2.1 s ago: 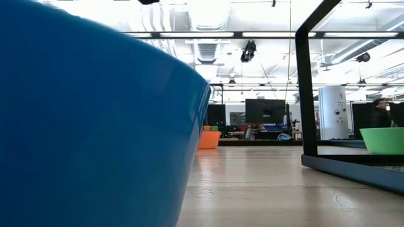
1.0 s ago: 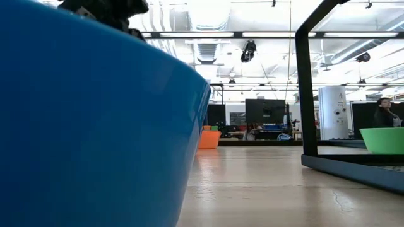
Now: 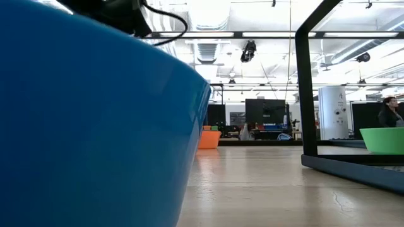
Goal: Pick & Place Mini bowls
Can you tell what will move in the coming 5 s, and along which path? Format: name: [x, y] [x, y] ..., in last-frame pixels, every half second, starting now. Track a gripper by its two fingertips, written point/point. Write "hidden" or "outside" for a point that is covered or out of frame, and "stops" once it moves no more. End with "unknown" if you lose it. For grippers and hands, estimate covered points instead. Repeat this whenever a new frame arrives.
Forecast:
blue mini bowl: hidden hidden [205, 142] [228, 142] [247, 142] stops
robot's left gripper: [124, 128]/[124, 128] [136, 138]/[136, 138] [164, 137]/[164, 137] [193, 138]/[193, 138] [213, 130]/[213, 130] [203, 86]/[203, 86] [178, 23]/[178, 23] outside outside outside outside
robot's right gripper: [327, 0]/[327, 4] [327, 1]/[327, 4] [327, 0]/[327, 4] [327, 0]/[327, 4] [327, 0]/[327, 4] [324, 2]/[325, 6] [309, 30]/[312, 32] [294, 44]/[297, 47] [279, 74]/[287, 77] [267, 106]/[275, 108] [265, 122]/[273, 122]

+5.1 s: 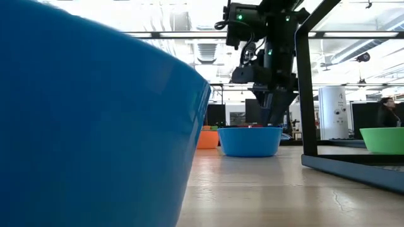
blue mini bowl: [250, 142] [249, 142] [247, 142] [247, 142] [246, 141] [260, 111] [278, 74] [311, 61] [347, 54] [380, 64] [403, 98]
robot's right gripper: [264, 125]/[272, 125] [262, 137]/[269, 136] [263, 137]/[266, 137] [263, 137]/[264, 137] [262, 136]/[262, 136] [257, 107]/[257, 107] [282, 71]/[282, 71] [333, 65]/[333, 65] [351, 58]/[351, 58] [391, 56]/[391, 56] outside

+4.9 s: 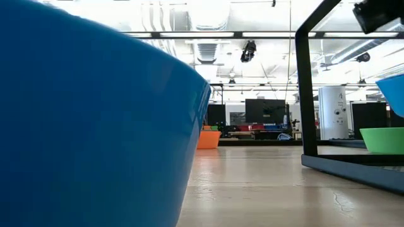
blue mini bowl: [403, 95] [403, 118] hidden hidden hidden hidden hidden hidden hidden hidden hidden
robot's right gripper: outside outside outside outside outside outside outside outside/[390, 4] [330, 1]/[330, 5] [301, 21]/[302, 24] [291, 44]/[294, 46]

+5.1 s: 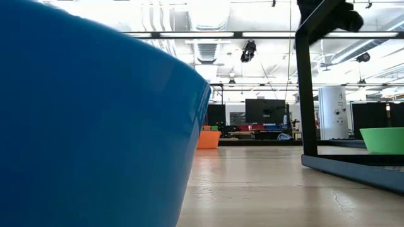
green mini bowl: [394, 141] [394, 141] [394, 141] [394, 141] [394, 141] [391, 141] [380, 136] [359, 121] [333, 94] [337, 68] [385, 46]
robot's right gripper: [296, 50]/[299, 52] [331, 81]/[341, 81] [359, 108]/[369, 106] [372, 125]/[382, 123] [367, 133]/[377, 131] [370, 139]/[374, 139] [371, 139]/[371, 139] [335, 114]/[335, 114] [306, 82]/[306, 82] [314, 55]/[314, 55] outside

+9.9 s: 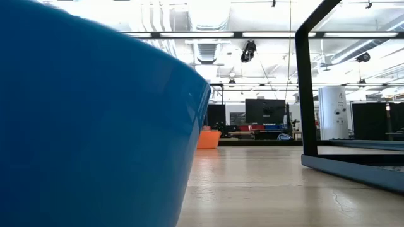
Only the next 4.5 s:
robot's left gripper: outside outside outside outside outside outside [135, 15]/[135, 15] [128, 25]/[128, 25] stops
robot's right gripper: outside outside outside outside outside outside outside outside outside [249, 38]/[249, 38]

